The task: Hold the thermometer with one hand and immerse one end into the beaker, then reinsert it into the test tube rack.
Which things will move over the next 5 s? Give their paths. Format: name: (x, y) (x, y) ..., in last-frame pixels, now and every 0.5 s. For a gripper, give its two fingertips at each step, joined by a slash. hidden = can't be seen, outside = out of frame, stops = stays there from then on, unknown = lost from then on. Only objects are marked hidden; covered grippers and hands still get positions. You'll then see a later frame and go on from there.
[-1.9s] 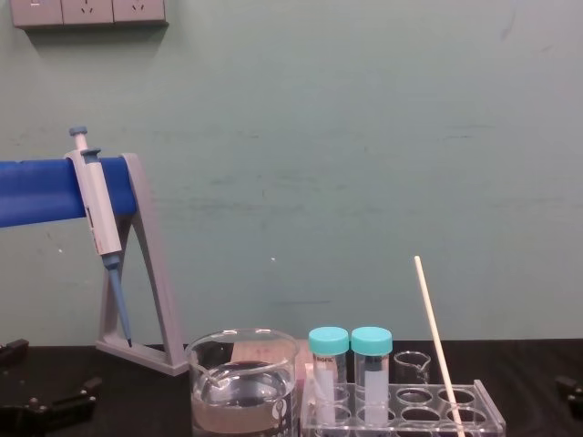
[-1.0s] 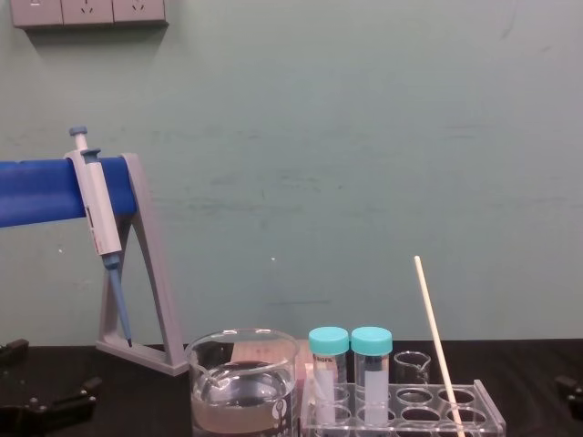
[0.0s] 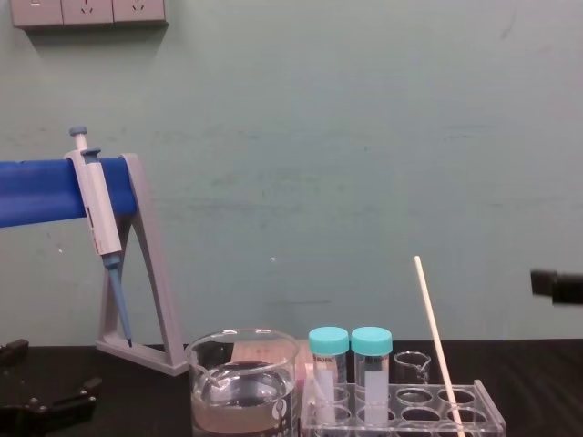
white rod thermometer: (446, 374) (446, 374) (446, 374) (446, 374) (446, 374) (446, 374) (446, 374) (445, 372) (449, 364) (453, 315) (455, 195)
right gripper: (535, 282)/(581, 281) (495, 290)/(541, 287) (454, 298)/(499, 292) (416, 306)/(460, 298) (401, 309)/(443, 301) (402, 310)/(437, 302) (412, 309)/(435, 304) (426, 307)/(432, 305) (432, 299)/(437, 297) (438, 253)/(444, 252) (450, 139)/(455, 140)

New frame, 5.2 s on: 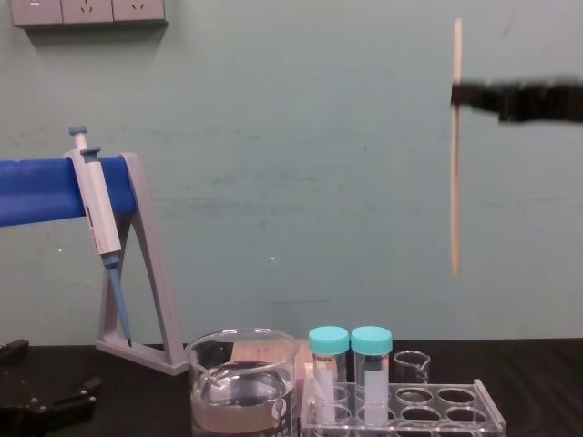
white rod thermometer: (456, 147) (369, 126) (297, 134) (248, 184) (226, 246) (230, 279) (236, 301) (240, 314) stops
right gripper: (455, 94)/(460, 95) (370, 63)/(376, 65) (298, 68)/(303, 70) (243, 127)/(249, 127) (219, 188)/(224, 186) (222, 221)/(228, 218) (228, 243)/(233, 240) (231, 257)/(237, 254) stops

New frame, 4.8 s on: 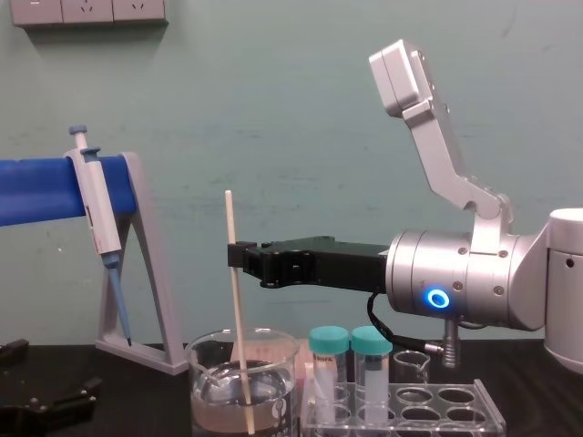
white rod thermometer: (240, 312) (240, 312) (240, 312) (240, 312) (240, 312) (240, 312) (240, 312) (240, 312) (240, 312) (240, 312) (244, 291)
right gripper: (230, 256)/(236, 253) (230, 256)/(236, 253) (230, 256)/(236, 253) (230, 256)/(236, 253) (230, 256)/(236, 253) (230, 256)/(236, 253) (230, 256)/(236, 253) (230, 256)/(236, 253) (230, 256)/(236, 253) (230, 256)/(236, 253) (236, 235)/(242, 233)

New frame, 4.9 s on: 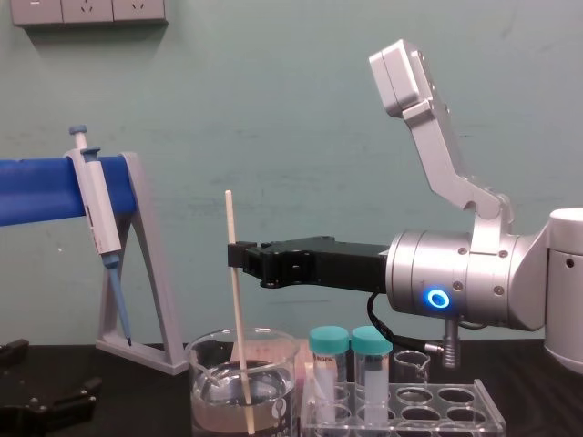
white rod thermometer: (240, 312) (261, 207) (309, 106) (461, 43) (494, 147) (473, 211) (462, 256) (463, 271) (458, 284) (452, 294) (454, 323)
right gripper: (230, 256)/(236, 253) (260, 153)/(265, 152) (314, 56)/(320, 57) (465, 0)/(470, 0) (496, 92)/(502, 92) (474, 156)/(479, 155) (461, 200)/(466, 198) (460, 217)/(466, 214) (457, 230)/(462, 227) (453, 241)/(458, 239) (453, 271)/(459, 267)

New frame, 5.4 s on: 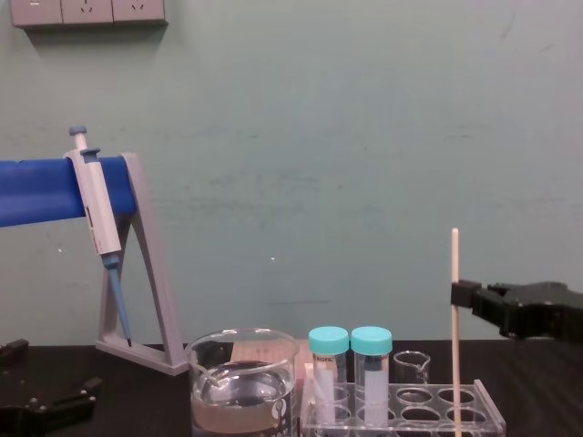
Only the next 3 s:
white rod thermometer: (456, 346) (459, 360) (450, 373) stops
right gripper: (454, 295)/(459, 290) (457, 305)/(466, 300) (452, 298)/(480, 288) (469, 274)/(519, 259) (521, 303)/(581, 286) (503, 331)/(577, 313) (501, 333)/(576, 316)

